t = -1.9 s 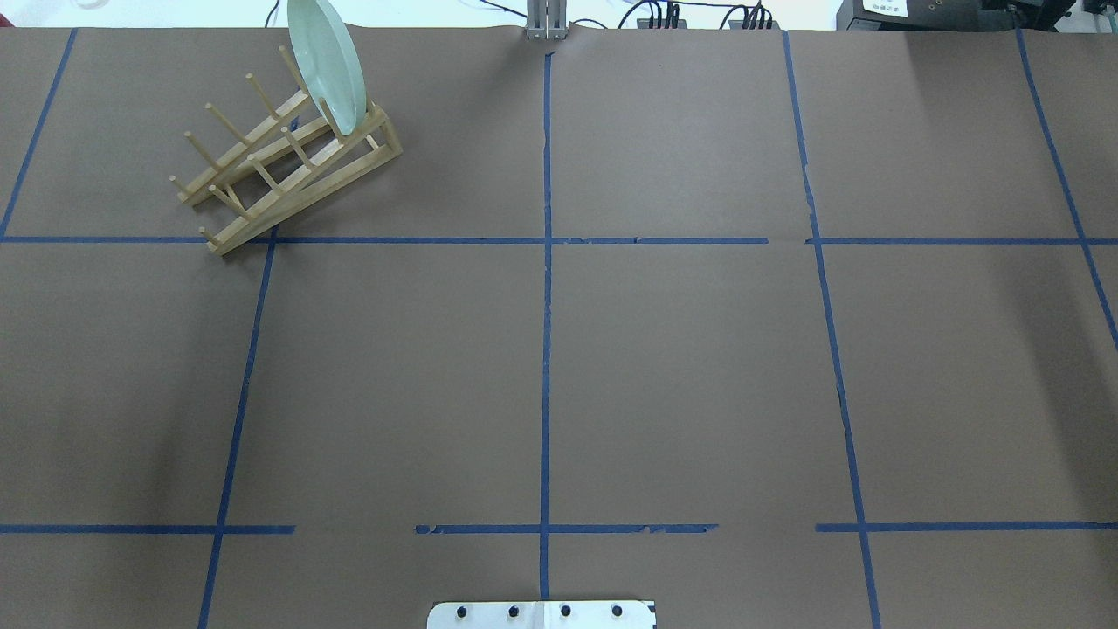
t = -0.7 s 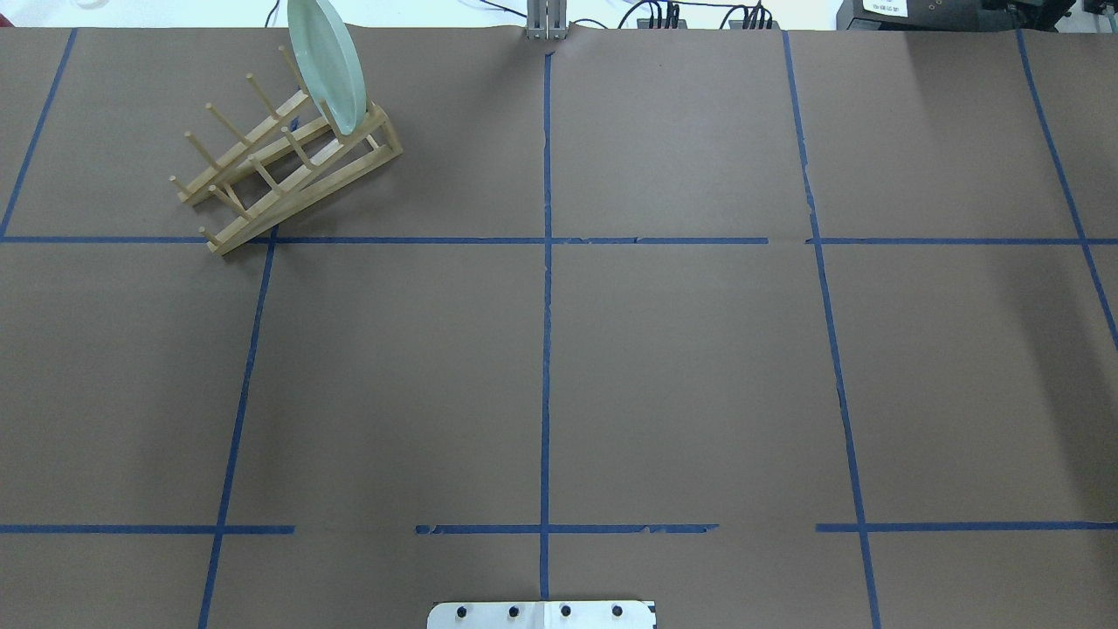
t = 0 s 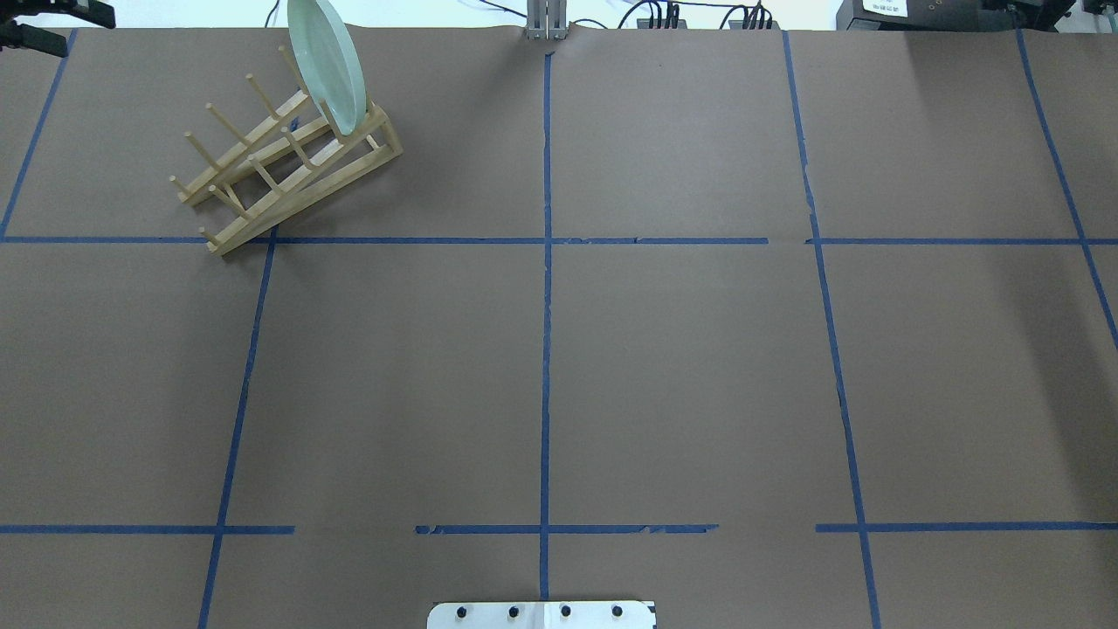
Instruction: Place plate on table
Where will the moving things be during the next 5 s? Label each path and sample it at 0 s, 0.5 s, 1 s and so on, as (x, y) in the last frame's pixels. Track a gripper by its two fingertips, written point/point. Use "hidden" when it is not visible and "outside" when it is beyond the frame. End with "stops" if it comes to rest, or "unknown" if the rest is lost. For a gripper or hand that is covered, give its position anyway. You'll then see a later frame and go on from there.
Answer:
pale green plate: (327, 61) (327, 61) (327, 61) (327, 61) (330, 63) (319, 49) (306, 34) (273, 13) (265, 5) (225, 9) (235, 43)
robot's left gripper: (74, 50)/(119, 24) (229, 64)/(267, 17) (293, 51)/outside (322, 45)/outside (338, 26)/(347, 12) (331, 9)/(332, 6) outside outside outside outside outside

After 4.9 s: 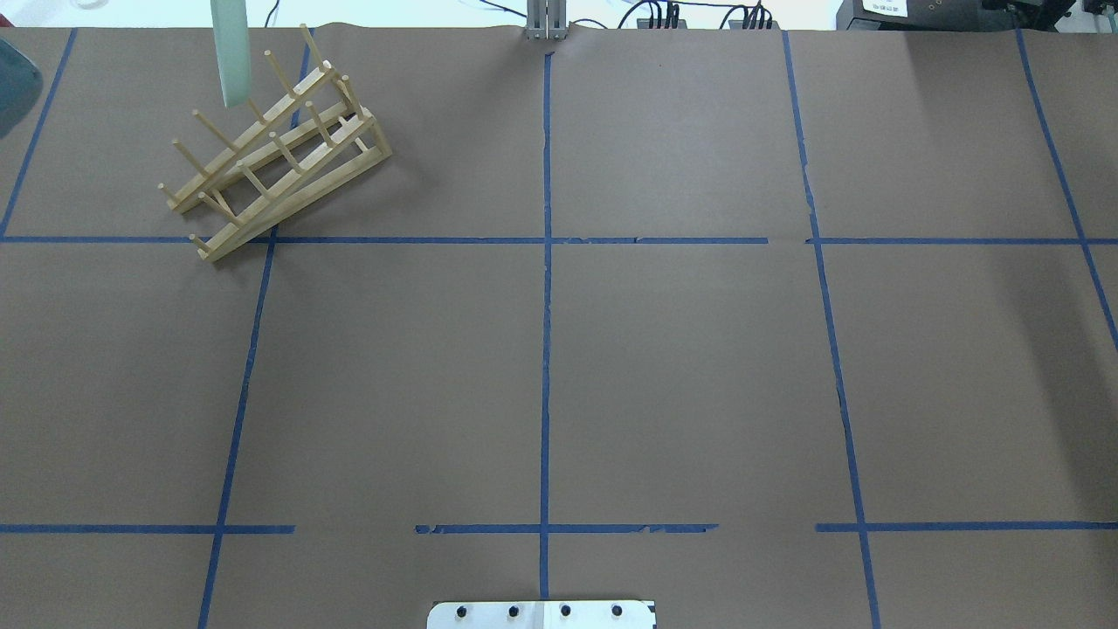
pale green plate: (229, 30) (267, 119) (314, 221) (332, 248) (349, 274) (360, 290) stops
robot's left gripper: outside (319, 78)/(323, 78) (382, 228)/(385, 229) (403, 286)/(406, 288) (409, 303)/(413, 306) (401, 283)/(445, 313) (367, 205)/(436, 242) (241, 148)/(316, 169) outside/(57, 159) outside outside

